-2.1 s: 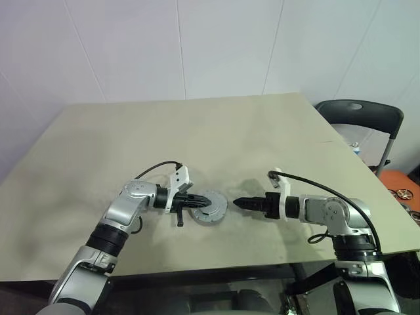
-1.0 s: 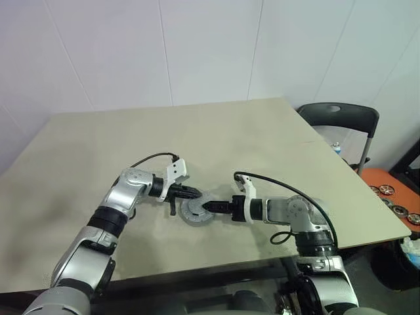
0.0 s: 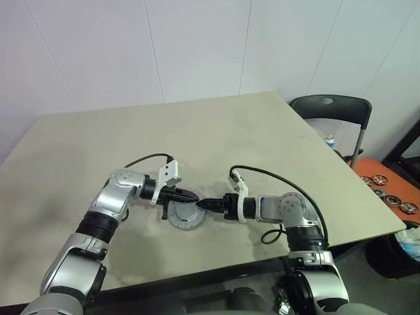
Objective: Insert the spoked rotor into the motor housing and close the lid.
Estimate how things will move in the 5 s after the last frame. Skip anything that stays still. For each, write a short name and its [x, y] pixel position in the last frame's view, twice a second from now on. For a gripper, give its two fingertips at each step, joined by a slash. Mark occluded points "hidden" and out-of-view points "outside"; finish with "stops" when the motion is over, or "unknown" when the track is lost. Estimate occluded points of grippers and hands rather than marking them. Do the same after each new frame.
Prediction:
gray round motor housing with lid: [187, 210] [186, 213] [182, 210] [186, 210] [187, 215] [182, 203] [191, 187] [199, 179] [199, 166] stops
left gripper: [199, 198]/[196, 200] [189, 195]/[186, 196] [177, 161]/[174, 164] [175, 168]/[172, 170] [179, 172]/[176, 174] [173, 164]/[170, 167] [165, 155]/[162, 158] [169, 159]/[166, 161] [180, 164]/[177, 169] [186, 162]/[180, 170] [194, 158]/[189, 169]
right gripper: [196, 203]/[199, 206] [197, 208]/[200, 210] [193, 200]/[196, 204] [197, 206]/[200, 209] [199, 220]/[203, 222] [194, 203]/[197, 206] [203, 179]/[205, 184] [211, 172]/[213, 178] [213, 161]/[214, 168] [212, 161]/[213, 168] [209, 161]/[211, 167]

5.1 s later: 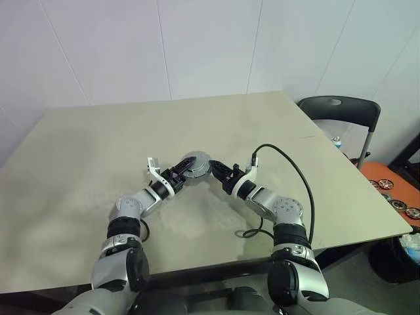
gray round motor housing with lid: [196, 165] [198, 162] [202, 161] [189, 149] [180, 151] [144, 142] [123, 136] [133, 136] [175, 143] [198, 147] [203, 149]
left gripper: [196, 157]/[191, 169] [194, 154]/[189, 167] [197, 154]/[194, 167] [183, 143]/[183, 157] [175, 144]/[175, 157] [142, 135]/[144, 148] [124, 129]/[128, 141] [131, 129]/[135, 142] [171, 136]/[171, 149] [193, 140]/[192, 153] [199, 142]/[197, 155]
right gripper: [209, 161]/[211, 167] [209, 155]/[211, 164] [209, 152]/[211, 163] [204, 154]/[207, 166] [200, 155]/[203, 167] [199, 154]/[202, 166] [199, 154]/[202, 166] [195, 157]/[198, 168] [193, 159]/[197, 169] [199, 156]/[203, 164] [201, 154]/[206, 162]

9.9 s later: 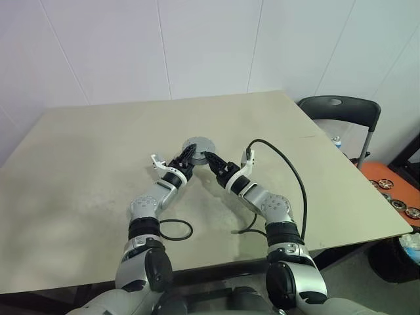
gray round motor housing with lid: [199, 151] [199, 150] [199, 150] [197, 149] [183, 147] [160, 153] [128, 163] [103, 172] [114, 167] [111, 168] [116, 167]
left gripper: [196, 144]/[194, 157] [197, 144]/[194, 157] [197, 144]/[194, 157] [194, 142]/[191, 156] [178, 139]/[177, 153] [154, 144]/[155, 157] [121, 154]/[126, 166] [78, 167]/[87, 176] [95, 146]/[101, 156] [154, 152]/[168, 157] [116, 152]/[123, 160]
right gripper: [203, 152]/[207, 161] [203, 154]/[206, 162] [203, 154]/[206, 162] [201, 153]/[205, 161] [194, 150]/[197, 156] [192, 149]/[194, 155] [190, 151]/[193, 156] [189, 152]/[192, 157] [193, 156]/[197, 162] [212, 163]/[215, 169] [196, 169]/[199, 175]

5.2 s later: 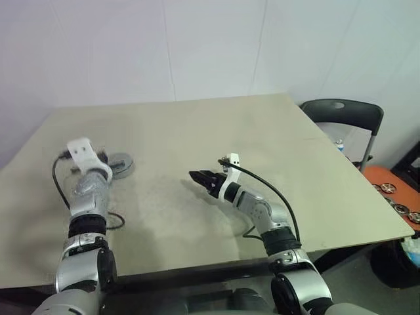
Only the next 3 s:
left gripper: [101, 152]/[105, 161] [124, 136]/[124, 141] [157, 138]/[155, 142] [185, 136]/[182, 140] [203, 135]/[200, 138] [191, 143]/[190, 146] [159, 156]/[165, 160]
right gripper: [189, 172]/[192, 178] [189, 168]/[192, 174] [195, 170]/[187, 174] [212, 162]/[200, 167] [222, 155]/[209, 161] [219, 154]/[206, 162] [220, 152]/[203, 166]

